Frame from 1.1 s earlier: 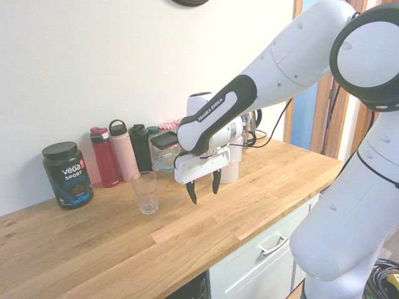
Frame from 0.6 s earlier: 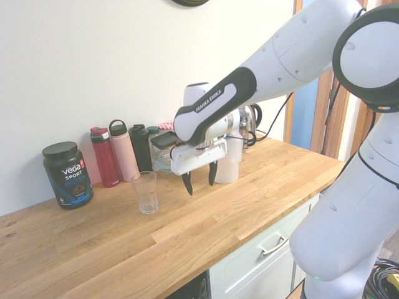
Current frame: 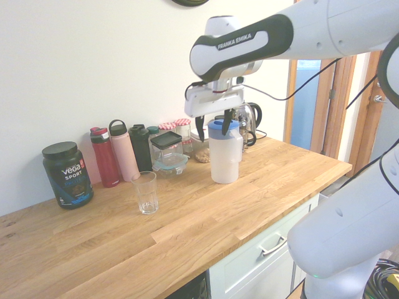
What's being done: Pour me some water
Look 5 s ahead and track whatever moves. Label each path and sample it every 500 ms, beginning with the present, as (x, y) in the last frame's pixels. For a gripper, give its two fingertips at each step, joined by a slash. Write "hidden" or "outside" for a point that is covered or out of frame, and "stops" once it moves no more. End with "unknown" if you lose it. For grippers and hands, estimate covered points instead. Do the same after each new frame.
translucent pitcher with blue lid: (224, 151) (224, 151) (224, 151) (224, 151) (224, 152) (223, 150) (220, 143) (210, 138) (188, 146) (178, 157) (182, 160)
Franka gripper with black fingers: (203, 142)/(224, 135) (211, 144)/(231, 137) (219, 146)/(238, 139) (226, 147)/(243, 140) (228, 146)/(241, 141) (229, 144)/(239, 140) (229, 137)/(239, 132) (223, 131)/(231, 126) (204, 134)/(210, 129) (192, 141)/(194, 136) (189, 141)/(190, 136)

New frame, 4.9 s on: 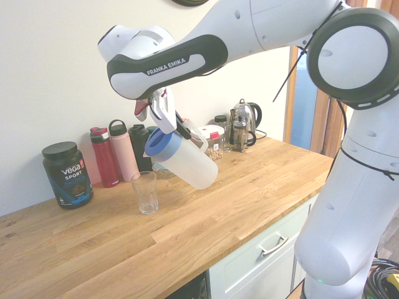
translucent pitcher with blue lid: (181, 157) (185, 168) (186, 161) (183, 158) (183, 152) (190, 141) (199, 145) (207, 140) (216, 139) (219, 146) (221, 153)
Franka gripper with black fingers: (190, 138)/(190, 133) (188, 150)/(188, 144) (188, 143)/(188, 137) (185, 140)/(185, 134) (188, 135)/(188, 130) (200, 124)/(203, 119) (209, 132)/(215, 128) (217, 132)/(225, 128) (223, 134)/(232, 130) (225, 140)/(233, 136) (226, 145)/(234, 141)

